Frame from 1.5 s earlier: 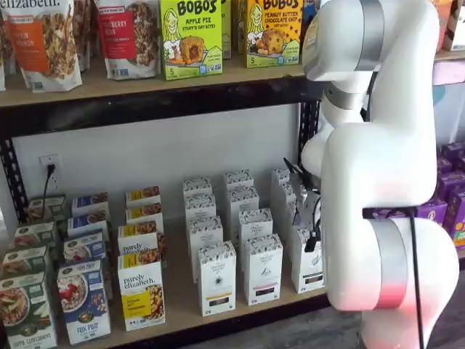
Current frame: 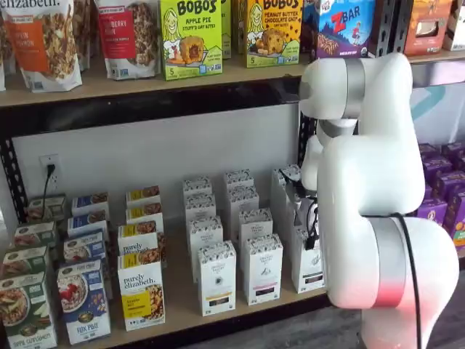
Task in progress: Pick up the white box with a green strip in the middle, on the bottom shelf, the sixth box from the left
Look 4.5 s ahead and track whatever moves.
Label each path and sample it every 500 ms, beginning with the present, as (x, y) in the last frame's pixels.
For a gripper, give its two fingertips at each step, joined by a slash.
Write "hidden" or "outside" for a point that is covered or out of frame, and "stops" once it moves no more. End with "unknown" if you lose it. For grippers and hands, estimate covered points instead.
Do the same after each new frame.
gripper: (308, 247)/(297, 226) (311, 250)/(300, 231) (314, 248)/(303, 230) (313, 250)/(302, 232) (311, 252)/(302, 236) (310, 251)/(302, 236) (309, 248)/(303, 236) (307, 259)/(300, 246) (306, 263)/(298, 248) (308, 255)/(300, 239)

